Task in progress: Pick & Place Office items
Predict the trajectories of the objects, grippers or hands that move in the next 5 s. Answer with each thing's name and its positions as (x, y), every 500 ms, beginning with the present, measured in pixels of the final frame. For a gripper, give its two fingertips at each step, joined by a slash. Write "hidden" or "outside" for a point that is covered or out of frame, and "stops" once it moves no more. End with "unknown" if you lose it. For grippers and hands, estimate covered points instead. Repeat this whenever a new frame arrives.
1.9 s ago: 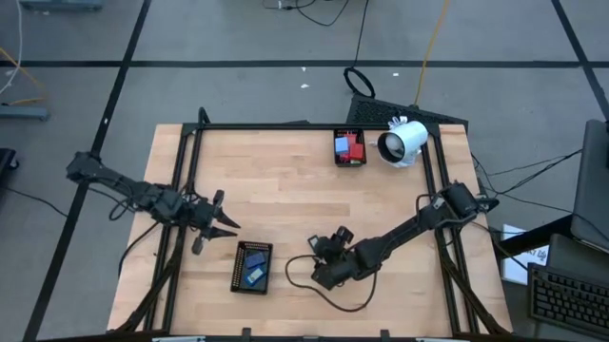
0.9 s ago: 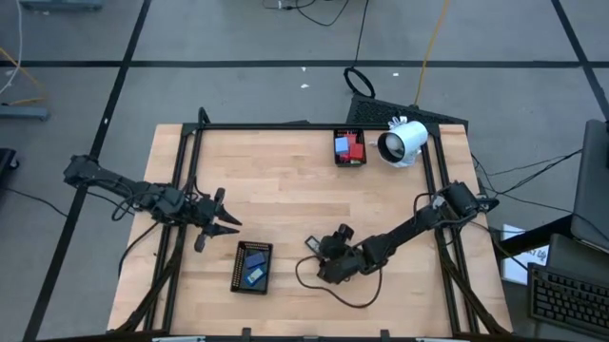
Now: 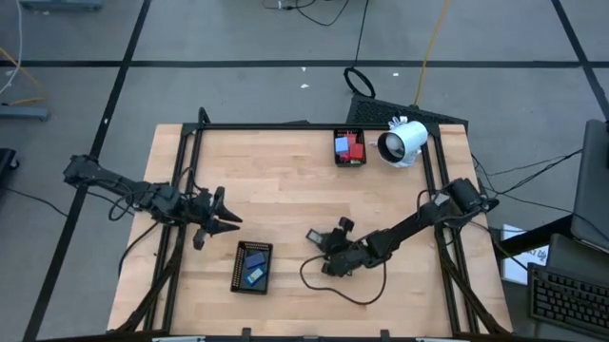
small black memory card: (315, 237) (308, 221) (304, 222) (302, 223) (302, 223) (302, 224) (297, 226) (282, 229) (266, 233) stops
robot's left gripper: (242, 222)/(240, 228) (258, 218)/(257, 229) (274, 211)/(275, 223) (296, 216)/(297, 230) (304, 218)/(305, 232) (304, 223)/(304, 226) (300, 223)/(300, 226) (272, 220)/(272, 224) (264, 229)/(264, 233) stops
robot's right gripper: (317, 245)/(320, 236) (312, 227)/(316, 217) (306, 226)/(309, 216) (306, 226)/(309, 216) (306, 227)/(309, 217) (306, 227)/(310, 216) (312, 234)/(316, 222) (351, 221)/(358, 209) (353, 216)/(353, 204) (369, 182)/(369, 172) (384, 181)/(384, 171)

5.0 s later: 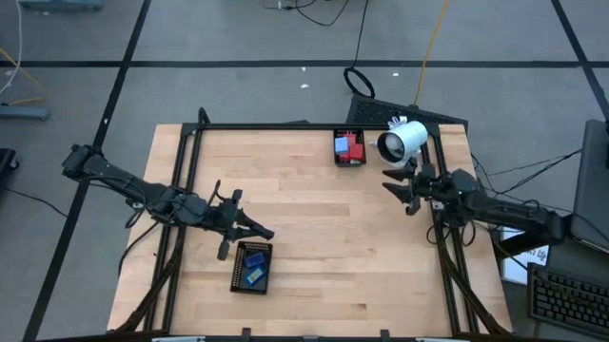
small black memory card: (265, 233) (261, 239) (257, 244) (253, 256) (248, 270) (245, 273) stops
robot's left gripper: (264, 229)/(263, 233) (264, 229)/(263, 233) (262, 235)/(261, 239) (250, 258)/(249, 262) (251, 266)/(250, 272) (247, 263)/(241, 275) (230, 247)/(220, 261) (216, 199)/(212, 212) (217, 194)/(213, 207) (233, 188)/(230, 202) (237, 186)/(236, 198)
robot's right gripper: (384, 181)/(384, 171) (382, 194)/(382, 184) (379, 203)/(380, 191) stops

